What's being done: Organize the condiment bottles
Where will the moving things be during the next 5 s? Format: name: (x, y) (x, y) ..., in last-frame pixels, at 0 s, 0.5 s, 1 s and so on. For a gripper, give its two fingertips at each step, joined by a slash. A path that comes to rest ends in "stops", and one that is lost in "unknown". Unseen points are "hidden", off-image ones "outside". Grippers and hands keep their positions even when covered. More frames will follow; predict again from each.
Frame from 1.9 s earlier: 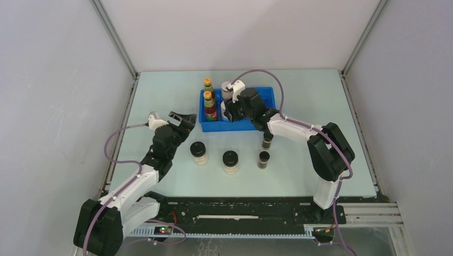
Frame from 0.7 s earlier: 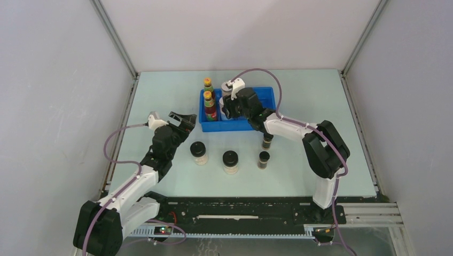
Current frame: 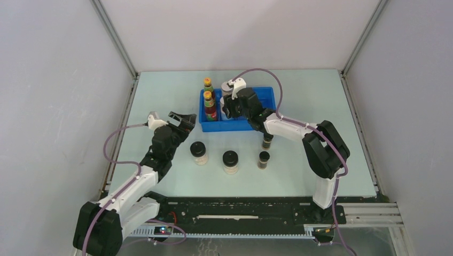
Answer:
robot's left gripper: (185, 127)/(194, 115) (185, 127)/(194, 115) (184, 126)/(193, 114) (183, 127)/(192, 115) (182, 132)/(195, 123) (187, 146)/(205, 142) (188, 151)/(208, 150) (188, 148)/(207, 148) (193, 146)/(205, 146) (193, 147)/(206, 147) (199, 129)/(213, 131)
robot's right gripper: (225, 108)/(234, 104) (224, 111)/(234, 106) (226, 118)/(237, 113) (227, 125)/(238, 119) (232, 113)/(245, 107) (242, 110)/(255, 105) (245, 109)/(259, 104) (245, 109)/(259, 104) (246, 109)/(259, 104) (247, 110)/(261, 105) (257, 103)/(272, 100)

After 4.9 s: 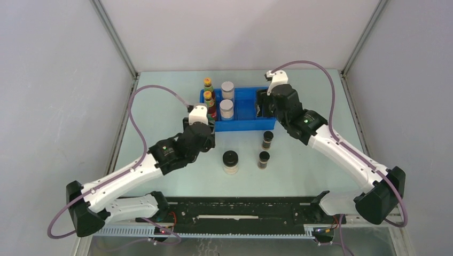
wide black-lidded jar: hidden (224, 125) (245, 111) (249, 103) (248, 99) (248, 98) (248, 97) (248, 94) (245, 99) stops
robot's left gripper: (199, 131)/(213, 132) (215, 113)/(230, 117) (240, 98)/(253, 103) (244, 90)/(256, 94) (242, 88)/(254, 91) (242, 85)/(254, 88) (242, 87)/(254, 89) (242, 85)/(253, 87) (240, 91)/(251, 93) (239, 90)/(252, 93) (239, 89)/(255, 92)
robot's right gripper: (256, 104)/(270, 101) (275, 96)/(290, 97) (296, 91)/(310, 96) (299, 88)/(312, 94) (298, 87)/(310, 92) (296, 86)/(309, 91) stops

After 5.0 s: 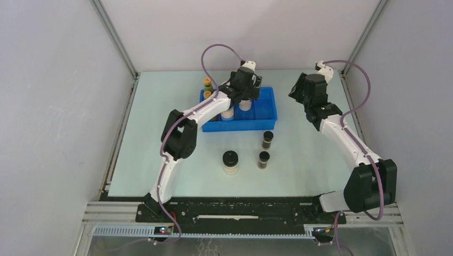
wide black-lidded jar: (230, 162) (230, 162) (230, 162) (230, 162) (230, 162) (230, 162) (230, 162) (230, 162) (230, 162) (231, 161) (232, 152)
robot's left gripper: (239, 89)/(256, 92) (250, 79)/(268, 84) (214, 87)/(236, 88) (190, 122)/(210, 121) (163, 133)/(183, 127) (160, 137)/(180, 130) stops
robot's right gripper: (294, 88)/(306, 93) (295, 88)/(308, 93) (264, 112)/(278, 109) (233, 158)/(243, 147) (228, 174)/(236, 161) (225, 169)/(234, 155) (224, 165)/(236, 151) (224, 165)/(236, 151) (226, 163)/(235, 152) (226, 161)/(235, 151) (226, 157)/(236, 147)

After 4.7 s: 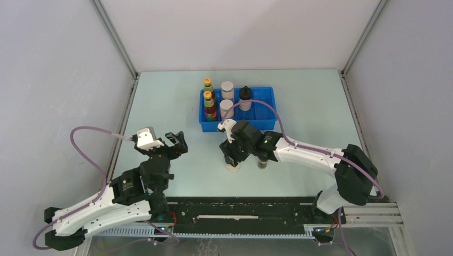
wide black-lidded jar: (232, 161) (231, 144) (236, 129) (247, 116) (250, 110) (249, 105) (246, 105) (245, 108) stops
robot's left gripper: (161, 137)/(181, 131) (162, 137)/(182, 132) (163, 137)/(183, 131) (166, 137)/(186, 131) (168, 137)/(187, 132) (169, 136)/(188, 131) stops
robot's right gripper: (227, 161)/(236, 151) (224, 149)/(235, 139) (230, 123)/(243, 115) (242, 111)/(256, 106) (245, 106)/(259, 101) (242, 99)/(255, 95) (241, 101)/(253, 97) (240, 103)/(253, 99) (241, 108)/(253, 104) stops

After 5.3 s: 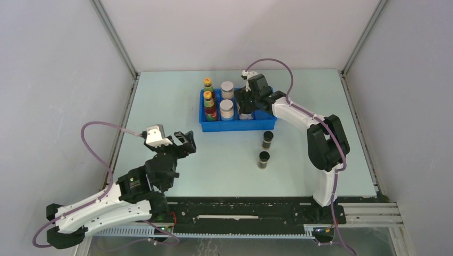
slim black-capped spice bottle: (267, 139) (267, 139) (267, 139) (267, 139) (267, 139) (267, 139) (267, 139) (267, 139) (267, 138) (269, 126) (266, 105)
robot's right gripper: (238, 109)/(255, 104) (243, 99)/(261, 95) (257, 119)/(277, 117) (262, 131)/(282, 131) (259, 133)/(279, 133) (261, 136)/(277, 136) (263, 136)/(275, 136) (264, 135)/(274, 135) (264, 134)/(274, 134) (266, 121)/(276, 121) (265, 95)/(275, 95)

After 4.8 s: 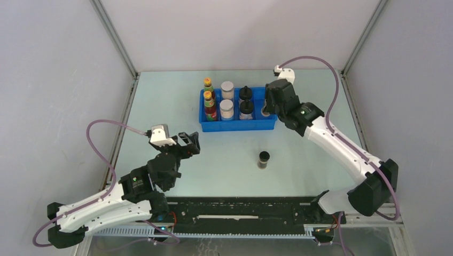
slim black-capped spice bottle: (268, 108) (263, 96) stops
robot's right gripper: (266, 102)/(277, 102) (262, 87)/(272, 87) (259, 89)/(268, 88) (262, 91)/(271, 91) (261, 92)/(269, 92) (259, 93)/(271, 92) (258, 93)/(272, 92) (264, 90)/(280, 89) (264, 141)/(280, 138) (259, 155)/(275, 150) (258, 158)/(274, 153)

